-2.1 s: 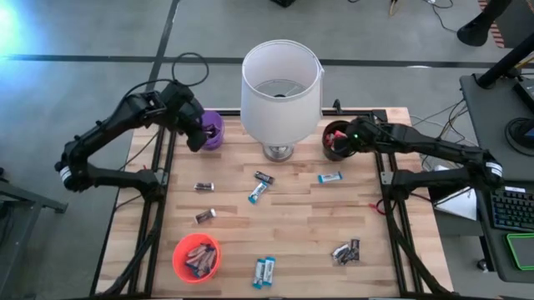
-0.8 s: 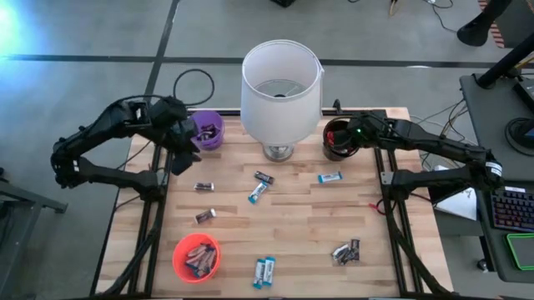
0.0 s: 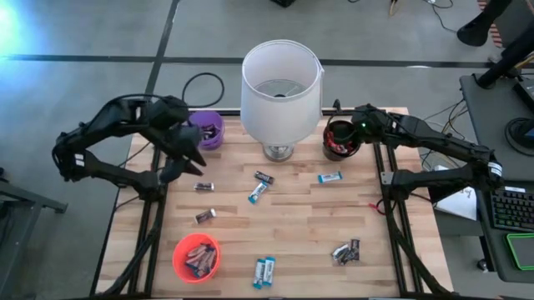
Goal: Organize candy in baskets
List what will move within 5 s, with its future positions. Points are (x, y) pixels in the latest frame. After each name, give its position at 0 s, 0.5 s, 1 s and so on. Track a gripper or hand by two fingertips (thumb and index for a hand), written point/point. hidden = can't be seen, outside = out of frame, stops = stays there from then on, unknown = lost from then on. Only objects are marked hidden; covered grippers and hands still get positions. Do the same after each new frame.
hand on the left: outside outside (480, 18)/(480, 24) (444, 14)/(448, 19) (378, 4)/(382, 7) outside outside outside outside outside outside
robot's left gripper: (205, 166)/(203, 174) (208, 175)/(207, 183) (230, 187)/(231, 193) (247, 201)/(251, 206) (250, 220)/(255, 225) (245, 246)/(250, 251) (253, 261)/(258, 266) (253, 267)/(258, 272) (255, 268)/(260, 273) stops
robot's right gripper: (338, 131)/(344, 130) (339, 131)/(344, 131) (336, 138)/(341, 137) (342, 147)/(347, 145) (344, 151)/(349, 147) stops

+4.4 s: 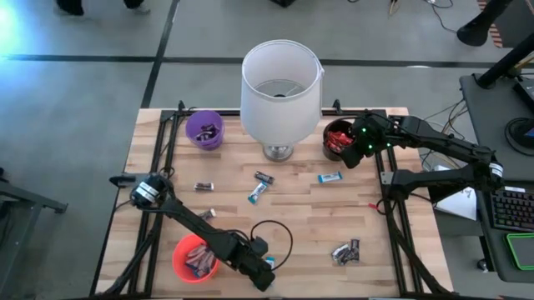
blue and white candy bar: (259, 273) hidden hidden hidden hidden (205, 253) stops
robot's left gripper: (254, 269)/(260, 275) (256, 271)/(261, 275) (262, 274)/(262, 274) (244, 259)/(244, 259) (220, 235)/(220, 235) (205, 243)/(205, 243) (202, 256)/(202, 256) (200, 253)/(203, 259) (199, 232)/(202, 239) (192, 208)/(194, 214) (191, 197)/(193, 204)
robot's right gripper: (345, 155)/(349, 152) (346, 154)/(350, 151) (348, 154)/(352, 150) (347, 153)/(352, 150) (347, 153)/(351, 150) (347, 151)/(352, 148) (347, 151)/(352, 149) (346, 157)/(349, 154) (331, 171)/(333, 168) (318, 190)/(320, 186) (332, 225)/(332, 219)

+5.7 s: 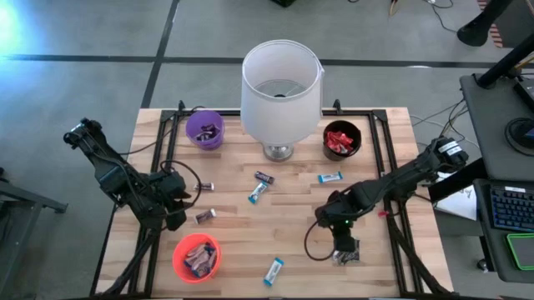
brown and silver candy bar: (340, 251) (340, 251) (340, 251) (340, 251) (340, 251) hidden hidden (285, 209) (266, 199) (242, 192) (232, 189)
robot's left gripper: (191, 197)/(193, 204) (191, 198)/(194, 204) (191, 198)/(194, 204) (191, 198)/(194, 204) (191, 198)/(194, 204) (190, 199)/(193, 205) (190, 199)/(193, 205) (191, 200)/(194, 206) (198, 192)/(201, 197) (219, 183)/(222, 190) (224, 178)/(226, 184)
robot's right gripper: (335, 238)/(334, 233) (334, 241)/(333, 232) (340, 245)/(336, 237) (342, 248)/(339, 241) (343, 256)/(340, 248) (342, 252)/(342, 252) (314, 250)/(314, 250) (298, 221)/(298, 221) (266, 203)/(266, 203) (241, 194)/(241, 194) (231, 190)/(231, 190)

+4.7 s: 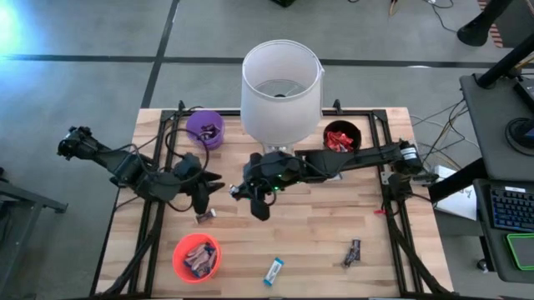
brown and silver candy bar: (234, 191) (230, 187) (231, 184) (230, 183) (229, 181) (220, 173) (211, 164) (208, 153) (206, 140) (205, 130) (206, 131)
robot's left gripper: (221, 178)/(224, 184) (224, 182)/(226, 188) (223, 182)/(224, 190) (226, 179)/(227, 187) (230, 176)/(232, 183) (232, 178)/(232, 178) (217, 163)/(217, 163) (199, 147)/(199, 147) (194, 134)/(194, 134) (203, 126)/(203, 126) (204, 116)/(206, 120)
robot's right gripper: (234, 193)/(234, 193) (231, 190)/(231, 190) (231, 186)/(231, 185) (230, 186)/(230, 186) (229, 186)/(229, 186) (230, 187)/(230, 185) (236, 189)/(238, 180) (278, 194)/(280, 185) (305, 197)/(307, 189) (319, 200)/(321, 192) (317, 198)/(320, 189)

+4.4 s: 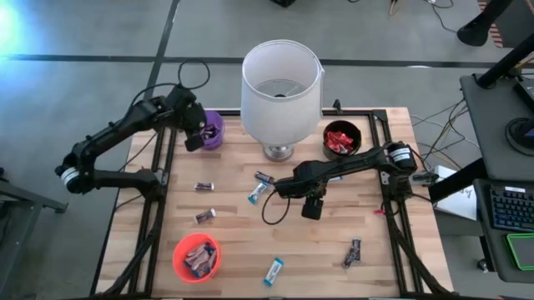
robot's left gripper: (201, 127)/(201, 127) (206, 117)/(207, 121) (204, 115)/(207, 120) (198, 117)/(201, 122) (196, 118)/(199, 123) (197, 118)/(200, 123) (198, 119)/(201, 124) (198, 119)/(201, 123) (205, 130)/(207, 135) (213, 147)/(213, 154) (230, 152)/(232, 159)
robot's right gripper: (318, 200)/(320, 192) (319, 198)/(322, 190) (299, 198)/(302, 190) (278, 198)/(280, 190) (268, 198)/(268, 190) (262, 192)/(260, 184) (262, 195)/(259, 187) (262, 204)/(259, 196) (260, 205)/(258, 196) (272, 204)/(270, 194) (293, 191)/(296, 182)

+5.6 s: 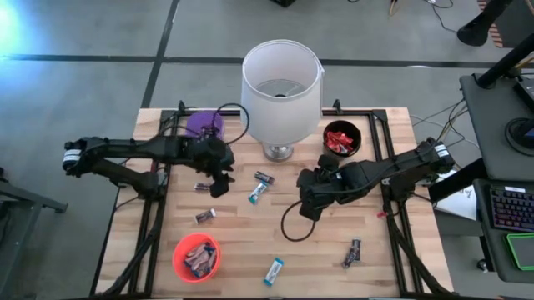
blue and white candy bar: (258, 193) (258, 193) (258, 193) (258, 193) (258, 193) (258, 192) (259, 190) (252, 194) (243, 191) (234, 188) (229, 197)
robot's left gripper: (233, 171)/(235, 180) (233, 186)/(232, 195) (230, 191)/(232, 198) (237, 192)/(241, 197) (248, 190)/(253, 194) (250, 194)/(254, 199) (252, 193)/(254, 196) (244, 202)/(244, 202) (234, 200)/(234, 200) (229, 195)/(229, 195) (225, 202)/(225, 202)
robot's right gripper: (303, 190)/(307, 181) (304, 190)/(307, 181) (304, 191)/(308, 182) (305, 195)/(308, 185) (306, 198)/(309, 189) (307, 199)/(309, 190) (308, 201)/(310, 191) (308, 201)/(310, 191) (296, 204)/(298, 194) (272, 199)/(274, 190) (255, 188)/(259, 180)

